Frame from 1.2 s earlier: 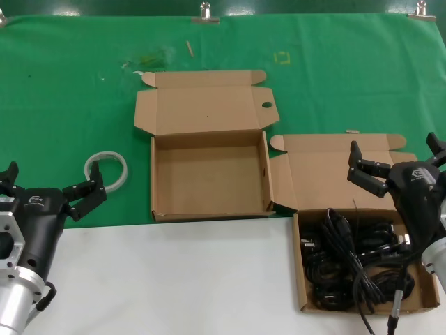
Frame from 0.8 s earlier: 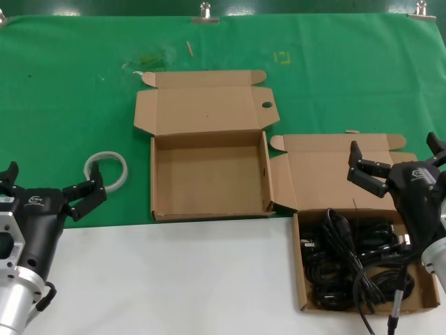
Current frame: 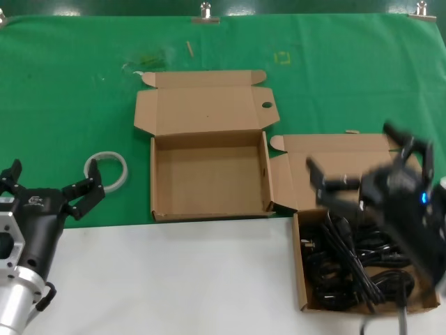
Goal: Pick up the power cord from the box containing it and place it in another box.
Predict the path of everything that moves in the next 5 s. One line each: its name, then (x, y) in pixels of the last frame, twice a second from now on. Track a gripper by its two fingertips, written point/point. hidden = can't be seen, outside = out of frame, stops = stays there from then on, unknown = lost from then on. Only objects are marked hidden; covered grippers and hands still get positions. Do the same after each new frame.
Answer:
bundled black power cord: (350, 254) (350, 254) (350, 254) (350, 254) (354, 250) (361, 240) (305, 165) (270, 165) (235, 165) (199, 165) (199, 165)
robot's left gripper: (23, 163)/(96, 164) (33, 159)/(89, 159) (50, 155)/(76, 155) (59, 154)/(68, 154) stops
robot's right gripper: (310, 164)/(384, 134) (331, 269)/(397, 250) (332, 274)/(387, 262) (340, 275)/(380, 267) (352, 267)/(367, 264) (360, 250)/(368, 249) (304, 178)/(313, 174) (226, 145)/(232, 140) (204, 150)/(209, 145) (211, 159)/(220, 148) (234, 101)/(265, 78)

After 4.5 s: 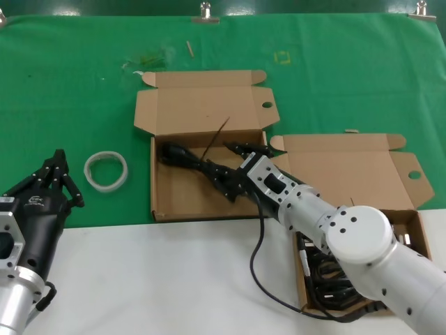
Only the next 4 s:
robot's left gripper: (61, 154)/(65, 154) (61, 154)/(65, 154) (58, 154)/(68, 154) (47, 155)/(78, 156) (31, 160)/(91, 160) (22, 163)/(96, 164) stops
robot's right gripper: (211, 159)/(220, 148) (234, 101)/(265, 78) (241, 110)/(295, 76) (259, 115)/(323, 85) (284, 121)/(352, 97) (314, 131)/(384, 115) (347, 145)/(419, 137) (352, 148)/(424, 140) (352, 148)/(424, 140)

